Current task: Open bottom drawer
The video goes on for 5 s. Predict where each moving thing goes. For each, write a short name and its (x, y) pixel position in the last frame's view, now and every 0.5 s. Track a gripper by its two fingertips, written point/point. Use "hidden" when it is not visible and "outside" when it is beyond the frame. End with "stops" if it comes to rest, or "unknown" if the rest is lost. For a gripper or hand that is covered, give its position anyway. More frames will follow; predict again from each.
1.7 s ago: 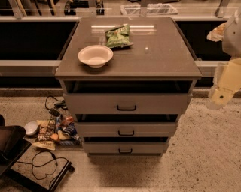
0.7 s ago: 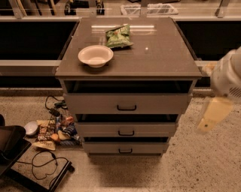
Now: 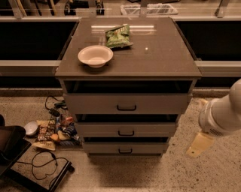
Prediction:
robot gripper with yellow fingers: (200, 100)/(190, 155) (196, 108)/(186, 160) (195, 109)/(184, 160) (177, 113)/(173, 158) (170, 121)/(170, 162) (168, 132)/(170, 171) (166, 137)/(168, 175) (163, 139)/(165, 177) (158, 144)/(160, 180) (154, 147)/(156, 181) (153, 144)/(155, 176)

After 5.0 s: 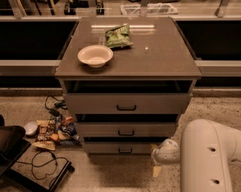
robot gripper with yellow fingers: (153, 144)/(155, 176) (149, 143)/(151, 174) (146, 142)/(148, 172) (145, 142)/(147, 169) (144, 141)/(145, 167) (145, 144)/(146, 163) (146, 147)/(147, 161) (146, 148)/(147, 161) (146, 147)/(147, 163) (146, 147)/(147, 166) (146, 148)/(147, 166)

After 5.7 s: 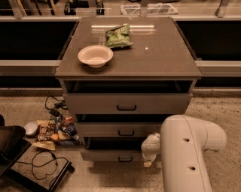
grey bottom drawer with black handle: (125, 151) (125, 154) (125, 156) (125, 156) (125, 158) (125, 160) (125, 166) (125, 167) stops
robot gripper with yellow fingers: (145, 148)/(147, 167) (146, 155)/(148, 168) (147, 152)/(149, 181) (149, 154)/(150, 184) (151, 161)/(151, 188) (154, 171)/(154, 189) (156, 177)/(156, 189) (155, 173)/(155, 190) (154, 170)/(155, 190) (158, 176)/(158, 190) (159, 182)/(159, 190)

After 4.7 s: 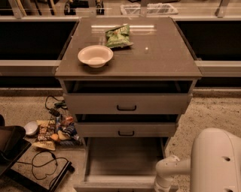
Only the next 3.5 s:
robot gripper with yellow fingers: (159, 178)/(159, 190) (159, 185)/(159, 190) (160, 190)/(160, 190) (160, 190)/(160, 190) (160, 190)/(160, 190) (165, 182)/(166, 190) (171, 177)/(173, 190) (181, 164)/(183, 190)

